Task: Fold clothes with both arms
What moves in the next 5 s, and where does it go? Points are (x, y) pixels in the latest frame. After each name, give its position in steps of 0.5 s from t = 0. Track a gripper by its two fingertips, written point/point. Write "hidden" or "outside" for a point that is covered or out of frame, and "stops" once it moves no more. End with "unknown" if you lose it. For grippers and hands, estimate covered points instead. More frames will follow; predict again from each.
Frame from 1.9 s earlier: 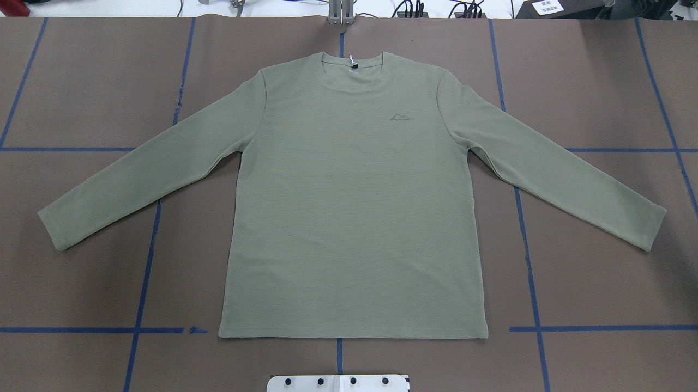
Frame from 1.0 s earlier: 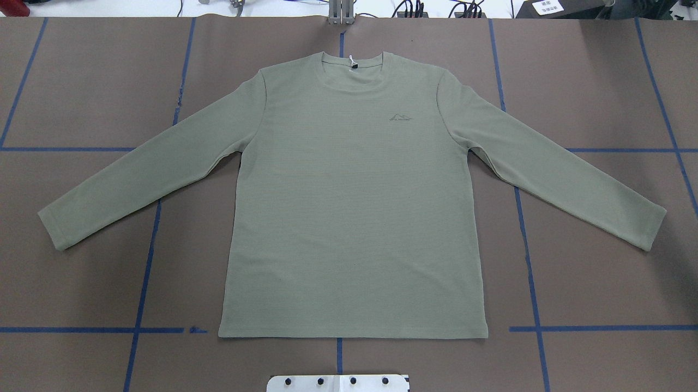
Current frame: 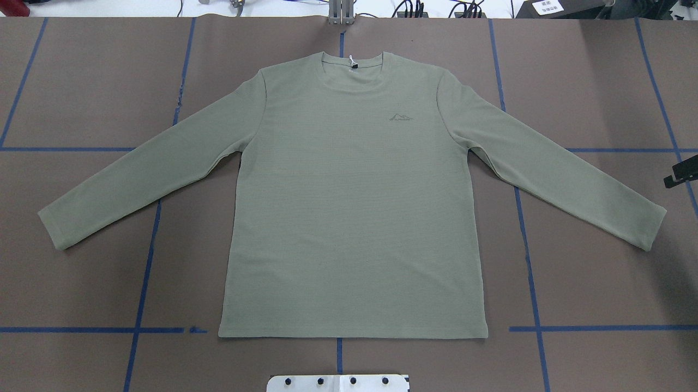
green long-sleeve shirt: (353, 193) (353, 193) (353, 193) (353, 193) (353, 193) (353, 193) (353, 193) (351, 193) (342, 193) (332, 193) (325, 196)
robot's right gripper: (666, 184)/outside (653, 201)/(684, 205) (651, 205)/(682, 209) (647, 206)/(677, 211) (646, 209)/(673, 213) (644, 206)/(657, 209) (643, 200)/(644, 200) (622, 184)/(623, 184) (532, 153)/(532, 153) (410, 120)/(411, 120) (312, 134)/(313, 134)

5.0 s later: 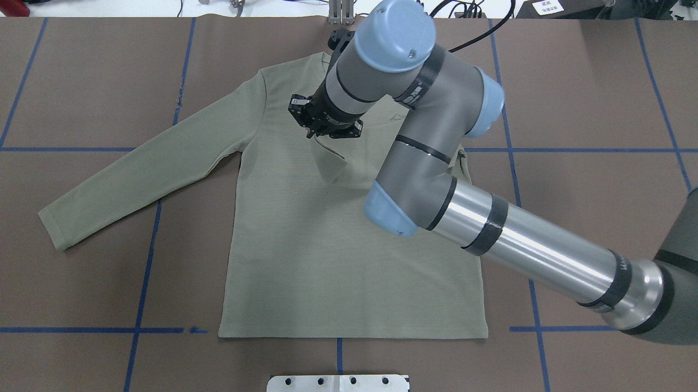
robot's left gripper: outside outside outside outside outside/(2, 154) (12, 186)/(41, 191) (19, 199)/(46, 203) (27, 207)/(53, 213) (34, 214)/(57, 219) (47, 215)/(56, 217) (66, 206)/(67, 207)
robot's right gripper: (310, 135)/(311, 135) (268, 156)/(269, 156) (254, 140)/(268, 144) (259, 117)/(299, 131) (384, 90)/(420, 109) (474, 83)/(510, 100) (485, 86)/(521, 103) (488, 89)/(524, 106) (490, 91)/(525, 108) (490, 92)/(525, 108) (495, 95)/(530, 112)

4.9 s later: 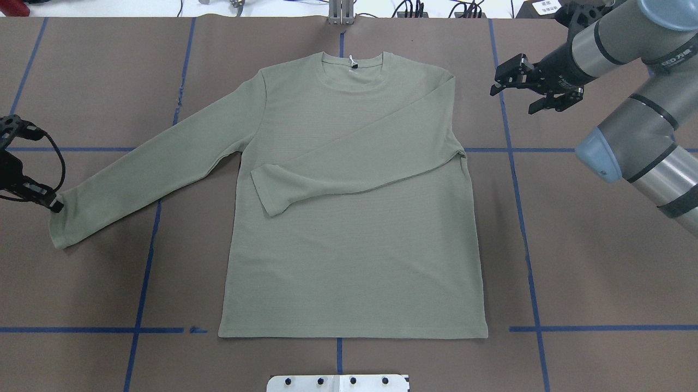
green long-sleeve shirt: (325, 196) (334, 196) (343, 196) (349, 199) stops
robot's left gripper: (60, 209)/(61, 210) (94, 187)/(95, 187) (223, 140)/(224, 140) (383, 115)/(384, 115) (441, 138)/(442, 138) (456, 148)/(462, 146) (446, 143)/(480, 132) (357, 132)/(389, 123) (274, 126)/(303, 123) (245, 134)/(271, 132) (233, 142)/(261, 140)
robot's right gripper: (492, 93)/(527, 110) (524, 102)/(557, 119) (582, 111)/(614, 126) (603, 116)/(635, 130) (605, 117)/(637, 131) (605, 116)/(637, 131) (589, 121)/(621, 137) (526, 157)/(559, 179) (478, 221)/(512, 245) (444, 277)/(483, 298) (438, 309)/(475, 334)

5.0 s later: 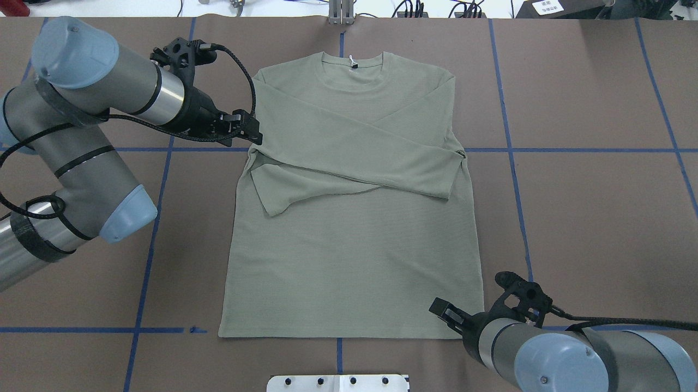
robot's left gripper: (233, 142)/(261, 140) (232, 142)/(261, 141) (233, 142)/(261, 141) (233, 142)/(261, 141) (234, 151)/(264, 145) (239, 227)/(272, 217) (212, 300)/(242, 291) (209, 331)/(235, 324) (213, 335)/(234, 329) (215, 335)/(233, 330) (220, 333)/(227, 331)
robot's right gripper: (439, 310)/(475, 334) (459, 312)/(491, 335) (466, 314)/(494, 333) (472, 318)/(486, 328) (477, 322)/(478, 323) (481, 320)/(481, 321) stops

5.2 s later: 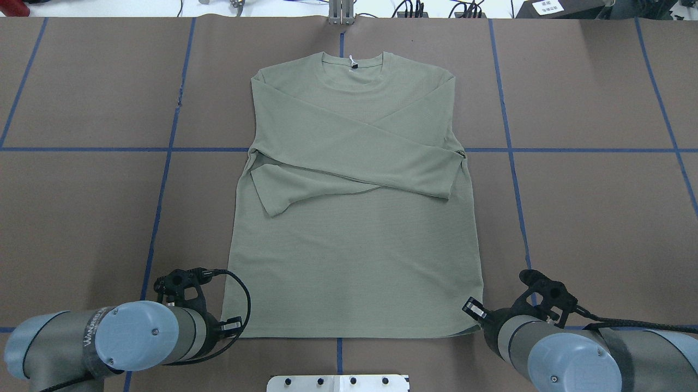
green long-sleeve shirt: (354, 200) (354, 202) (349, 214) (350, 203) (351, 191) (352, 167) (351, 156) (350, 149) stops
robot's left gripper: (223, 332)/(224, 332) (218, 332)/(219, 332) (202, 341)/(203, 341) (202, 344)/(202, 344) (219, 257)/(219, 257) (229, 157)/(229, 157) (232, 123)/(233, 123) (236, 106)/(237, 106) (238, 100)/(239, 100) (241, 99)/(242, 98) (238, 94)/(245, 91)
robot's right gripper: (480, 315)/(480, 316) (478, 314)/(479, 314) (486, 335)/(486, 336) (502, 337)/(502, 337) (485, 264)/(486, 265) (470, 164)/(471, 165) (467, 123)/(467, 123) (458, 105)/(458, 106) (459, 94)/(459, 95) (460, 94)/(461, 94) (450, 84)/(469, 91)

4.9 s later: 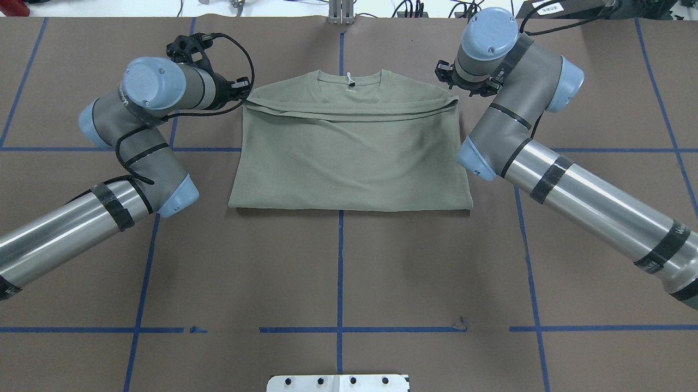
green long-sleeve shirt: (350, 145) (350, 145) (350, 145) (350, 145) (350, 145) (357, 155) (395, 201) (419, 238) (428, 262) (433, 278) (433, 278)
robot's left gripper: (239, 96)/(243, 95) (242, 97)/(253, 92) (237, 99)/(249, 95) (233, 89)/(244, 85) (229, 83)/(240, 79) (228, 84)/(239, 80) (237, 93)/(248, 89) (246, 115)/(259, 111) (252, 133)/(265, 127) (268, 196)/(282, 188) (283, 239)/(298, 230)
robot's right gripper: (454, 87)/(467, 92) (458, 105)/(479, 114) (456, 166)/(479, 182) (456, 191)/(478, 206) (467, 201)/(472, 205) (475, 220)/(476, 221) (495, 302)/(495, 302) outside outside (488, 266)/(524, 296) (502, 182)/(539, 207)

